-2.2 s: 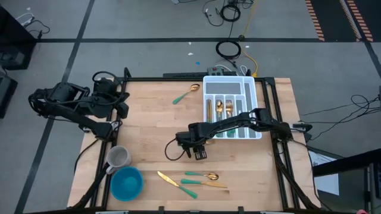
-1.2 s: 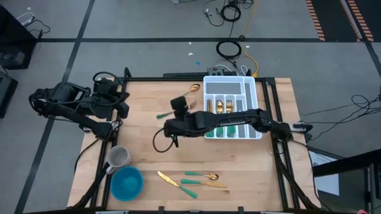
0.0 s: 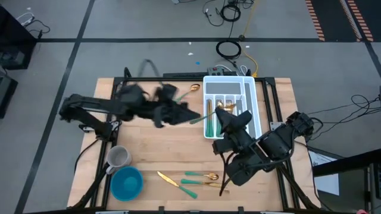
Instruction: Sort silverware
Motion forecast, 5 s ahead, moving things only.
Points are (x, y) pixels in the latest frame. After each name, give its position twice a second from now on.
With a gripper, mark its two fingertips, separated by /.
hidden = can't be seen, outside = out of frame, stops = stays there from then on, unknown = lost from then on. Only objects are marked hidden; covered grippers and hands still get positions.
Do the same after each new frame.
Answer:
gold fork with green handle: (213, 114) (225, 128) (232, 131) (236, 130) (236, 130) (236, 130) (228, 125) (220, 125) (213, 128) (207, 130) (201, 132)
robot's left gripper: (199, 116)/(199, 117) (200, 136)/(199, 136) (208, 143)/(207, 142) (206, 147)/(204, 146) (217, 144)/(213, 141) (217, 142)/(211, 138) (218, 143)/(212, 139) (215, 145)/(212, 143) (215, 144)/(214, 144) (213, 143)/(213, 142) (219, 137)/(218, 137)
robot's right gripper: (217, 108)/(217, 108) (225, 122)/(225, 122) (233, 119)/(233, 119) (237, 127)/(237, 127) (237, 129)/(237, 129) (235, 126)/(235, 126) (224, 123)/(224, 123) (219, 123)/(219, 123) (218, 125)/(218, 125) (217, 130)/(219, 124) (238, 118)/(245, 108)

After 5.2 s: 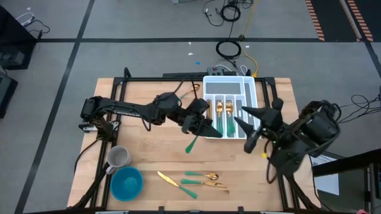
gold fork with green handle: (198, 133) (200, 126) (200, 124) (200, 124) (201, 122) (203, 120) (214, 111) (240, 110) (241, 112) (235, 115) (230, 118)
robot's left gripper: (221, 136)/(221, 136) (223, 124)/(223, 124) (223, 125)/(223, 125) (223, 124)/(223, 124) (223, 124)/(223, 124) (222, 125)/(221, 126) (215, 126)/(213, 131) (200, 130)/(198, 137) (193, 132)/(189, 139) (187, 120)/(182, 128) (185, 118)/(181, 126)
robot's right gripper: (234, 117)/(241, 108) (227, 118)/(234, 111) (207, 118)/(212, 109) (210, 114)/(216, 105) (207, 108)/(210, 104) (208, 105)/(208, 105) (224, 91)/(224, 91) (248, 89)/(248, 89) (232, 90)/(232, 90) (227, 95)/(227, 95) (230, 101)/(230, 101)

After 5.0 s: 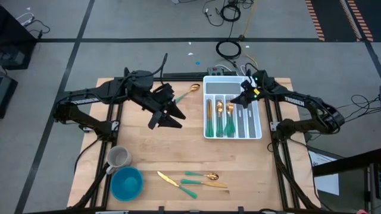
robot's left gripper: (185, 118)/(181, 126) (183, 120)/(180, 128) (183, 116)/(181, 124) (184, 112)/(182, 120) (184, 112)/(182, 120) (183, 102)/(184, 111) (175, 115)/(177, 125) (171, 134)/(174, 145) (163, 153)/(164, 166) (159, 159)/(158, 174) (158, 158)/(157, 173)
robot's right gripper: (230, 101)/(230, 101) (234, 99)/(234, 99) (230, 105)/(230, 105) (229, 104)/(229, 104) (228, 105)/(229, 102) (231, 88)/(232, 84) (228, 135)/(227, 129) (208, 163)/(207, 157) (201, 175)/(200, 169) (206, 179)/(206, 171) (214, 172)/(214, 170)

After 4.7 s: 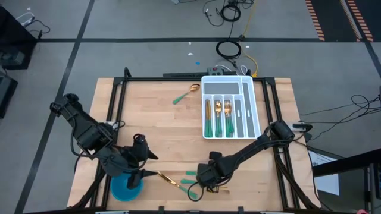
gold spoon with green handle: (202, 175) (206, 175) (202, 172) (200, 170) (198, 167) (200, 162) (196, 155) (192, 154) (191, 156) (192, 150) (192, 137)
robot's left gripper: (159, 159)/(158, 174) (159, 157)/(158, 172) (162, 148)/(163, 162) (178, 148)/(179, 162) (183, 145)/(183, 161) (184, 144)/(183, 159) (184, 146)/(183, 161) (185, 148)/(185, 158) (185, 155)/(185, 156) (185, 150)/(185, 151) (182, 135)/(183, 136)
robot's right gripper: (210, 176)/(211, 169) (214, 173)/(214, 172) (207, 177)/(207, 177) (199, 167)/(199, 167) (202, 168)/(202, 168) (205, 166)/(205, 166) (201, 156)/(201, 156) (196, 156)/(196, 156) (196, 158)/(196, 158) (194, 154)/(194, 151) (197, 144)/(196, 134)

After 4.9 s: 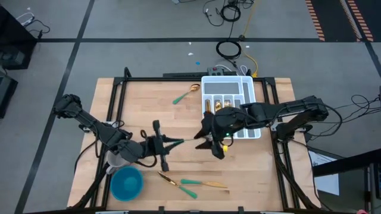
gold spoon with green handle: (192, 140) (192, 129) (193, 120) (193, 125) (194, 126) (195, 125) (195, 124) (195, 124) (207, 118) (220, 112) (227, 108)
robot's left gripper: (184, 141)/(184, 141) (179, 125)/(179, 125) (179, 122)/(179, 122) (180, 126)/(180, 127) (184, 128)/(184, 128) (185, 127)/(185, 127) (185, 126)/(185, 126) (186, 126)/(187, 130) (186, 129)/(187, 134) (185, 138)/(186, 144) (184, 142)/(186, 147)
robot's right gripper: (195, 150)/(194, 141) (211, 124)/(213, 114) (223, 122)/(224, 113) (215, 127)/(215, 121) (212, 128)/(213, 120) (212, 127)/(213, 121) (212, 123)/(212, 123) (211, 121)/(211, 121) (229, 101)/(229, 100) (244, 94)/(244, 94) (232, 92)/(232, 92)

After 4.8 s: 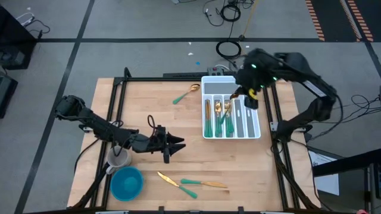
gold spoon with green handle: (229, 108) (224, 108) (219, 108) (219, 114) stops
robot's left gripper: (185, 140)/(186, 146) (184, 144)/(185, 149) (183, 144)/(185, 149) (183, 143)/(184, 149) (183, 139)/(185, 144) (183, 136)/(185, 141) (183, 136)/(185, 141) (186, 115)/(190, 120) (184, 68)/(190, 73) (187, 72)/(193, 80) (189, 81)/(194, 89)
robot's right gripper: (235, 94)/(235, 94) (225, 90)/(225, 90) (221, 90)/(221, 90) (222, 100)/(222, 100) (216, 103)/(216, 103) (218, 101)/(218, 100) (216, 103)/(216, 100) (225, 91)/(225, 86) (260, 97)/(261, 91) (267, 97)/(269, 91) (265, 96)/(267, 91)

